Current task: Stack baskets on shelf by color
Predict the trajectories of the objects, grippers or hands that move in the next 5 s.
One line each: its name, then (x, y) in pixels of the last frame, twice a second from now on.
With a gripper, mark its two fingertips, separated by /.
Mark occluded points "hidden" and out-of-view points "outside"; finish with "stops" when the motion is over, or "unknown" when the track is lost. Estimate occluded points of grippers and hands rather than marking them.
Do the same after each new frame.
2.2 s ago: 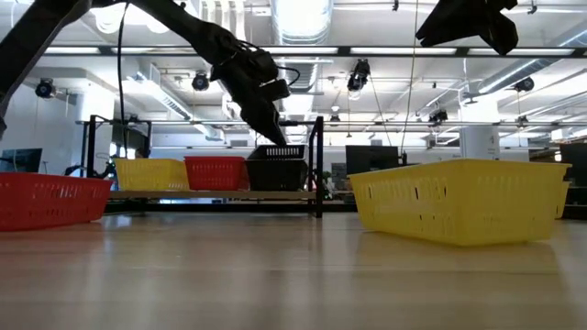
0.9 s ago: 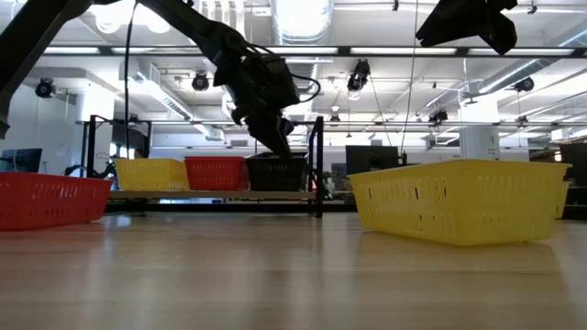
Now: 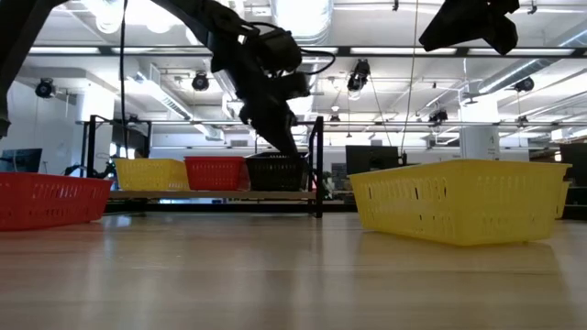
yellow plastic basket: (459, 201) (459, 201) (459, 201) (459, 201) (459, 201) (436, 192) (403, 178) (330, 148) (189, 101) (165, 131) (162, 144)
robot's left gripper: (295, 159)/(294, 159) (309, 153)/(310, 153) (294, 111)/(294, 110) (361, 88)/(367, 81) (356, 174)/(398, 138) (344, 201)/(375, 182) (352, 197)/(361, 192) (264, 141)/(265, 141) (186, 105)/(186, 105) (155, 124)/(155, 124) (158, 135)/(158, 135)
robot's right gripper: (422, 42)/(425, 46) (422, 42)/(425, 46) (438, 59)/(440, 63) (500, 102)/(499, 105) (511, 90)/(507, 94) (510, 87)/(506, 90) (507, 87)/(503, 89) (501, 88)/(497, 91) (459, 81)/(458, 83) (413, 79)/(416, 81) (390, 87)/(393, 88)

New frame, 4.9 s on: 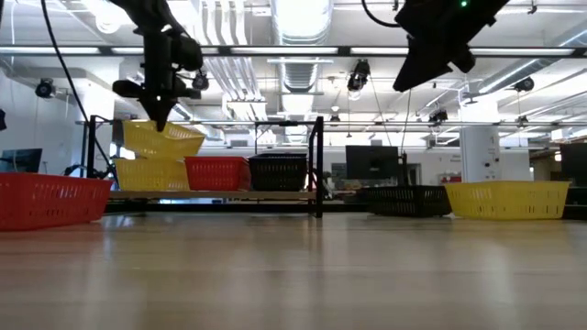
yellow plastic basket: (163, 141) (158, 152) (152, 165) (150, 171) (150, 171) (150, 171) (150, 171) (150, 171) hidden hidden hidden
red plastic basket: (48, 201) (48, 201) (48, 201) (48, 201) (48, 201) (48, 201) (48, 201) (65, 195) (111, 169) (152, 155) (194, 141)
robot's left gripper: (158, 129)/(158, 129) (154, 145)/(154, 145) (150, 145)/(159, 146) (181, 110)/(190, 108) (117, 111)/(132, 110) (51, 157)/(89, 156) (63, 209)/(93, 207) (102, 194)/(112, 193) (155, 130)/(155, 130) (226, 66)/(226, 66) (245, 102)/(245, 102)
robot's right gripper: (397, 87)/(400, 88) (378, 77)/(381, 77) (378, 70)/(380, 70) (378, 79)/(380, 79) (377, 93)/(379, 92) (376, 95)/(376, 95) stops

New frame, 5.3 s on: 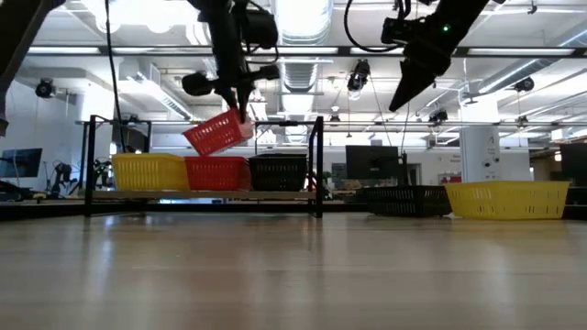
red plastic basket: (218, 133) (217, 144) (216, 157) (216, 170) stops
yellow plastic basket: (507, 200) (507, 200) (507, 200) (507, 200) (507, 200) (507, 200) (507, 200) (507, 200) (508, 200) (503, 198) (476, 185)
robot's left gripper: (241, 122)/(241, 122) (241, 138)/(241, 138) (239, 144)/(241, 144) (240, 132)/(253, 130) (214, 162)/(226, 162) (218, 166)/(231, 165) (222, 128)/(234, 125) (232, 104)/(243, 101) (260, 107)/(270, 101) (266, 100)/(276, 92) (265, 88)/(274, 80)
robot's right gripper: (392, 107)/(392, 107) (397, 107)/(398, 106) (398, 105)/(398, 105) (398, 105)/(398, 105) (398, 104)/(398, 104) (397, 104)/(398, 104) (410, 104)/(411, 105) (454, 139)/(460, 141) (457, 170)/(469, 172) (471, 201)/(478, 199) (460, 178)/(460, 178)

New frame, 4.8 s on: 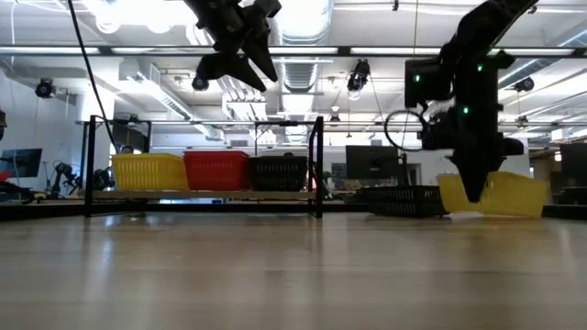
yellow plastic basket: (492, 194) (425, 141) (342, 70) (307, 49) (288, 42) (263, 52) (234, 77) (215, 85) (174, 95) (149, 122) (150, 140)
robot's left gripper: (265, 90)/(274, 82) (265, 87)/(272, 80) (255, 43)/(253, 31) (276, 31)/(266, 14) (259, 52)/(248, 35) (236, 30)/(235, 30) (226, 62)/(226, 62) (236, 73)/(236, 73) (209, 93)/(209, 93) (181, 123)/(181, 123) (182, 149)/(182, 149)
robot's right gripper: (470, 197)/(471, 197) (427, 139)/(427, 139) (365, 22)/(365, 22) (338, 35)/(338, 35) (337, 32)/(337, 32) (309, 38)/(303, 41) outside (341, 51)/(334, 62) (365, 116)/(364, 119) (371, 102)/(370, 104) (371, 101)/(370, 103)

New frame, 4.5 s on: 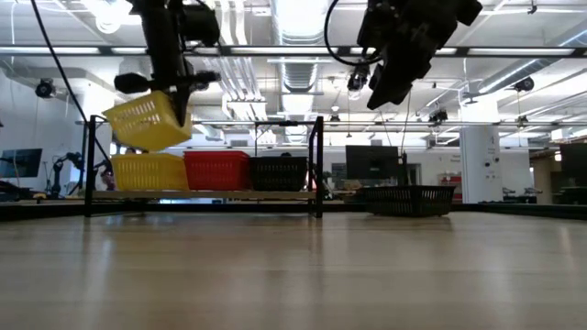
black plastic basket: (278, 171) (278, 171) (278, 171) (276, 172) (273, 172) (269, 172) stops
red plastic basket: (216, 169) (216, 169) (216, 169) (215, 169) (210, 169) (206, 169) (202, 169) stops
yellow plastic basket: (149, 122) (150, 140) (151, 157) (151, 168) (146, 168) (142, 168) stops
robot's left gripper: (181, 123)/(181, 123) (182, 149)/(182, 149) (178, 156)/(183, 157) (180, 136)/(194, 135) (162, 154)/(173, 153) (139, 168)/(150, 169) (138, 163)/(148, 165) (160, 143)/(171, 143) (193, 150)/(204, 147) (185, 154)/(196, 152) (194, 128)/(204, 125)
robot's right gripper: (371, 102)/(370, 104) (371, 101)/(370, 103) (371, 101)/(370, 103) (371, 101)/(370, 104) (363, 100)/(363, 102) (361, 99)/(360, 100) (361, 99)/(361, 100) (361, 99)/(361, 100) (360, 101)/(360, 102) (372, 94)/(373, 96) (392, 118)/(394, 120)

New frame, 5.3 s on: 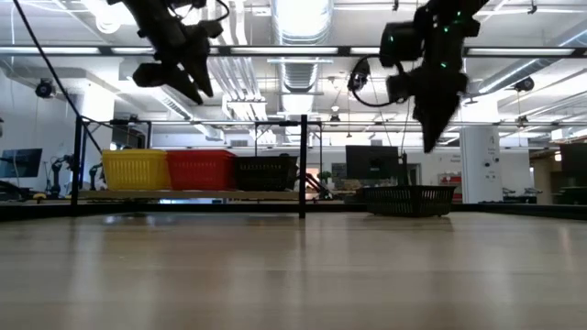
black plastic basket: (409, 201) (409, 201) (412, 201) (410, 151) (438, 75) (449, 57) (460, 39) (431, 35) (388, 43) (292, 70) (246, 39)
robot's left gripper: (203, 103)/(211, 97) (217, 89)/(223, 81) (242, 82)/(248, 72) (242, 37)/(245, 25) outside outside outside (358, 0)/outside outside (236, 14)/(236, 14) (256, 21)/(256, 21)
robot's right gripper: (426, 148)/(425, 149) (431, 176)/(423, 174) (435, 206)/(432, 205) (414, 149)/(414, 149) (493, 35)/(493, 35) outside outside outside outside outside outside

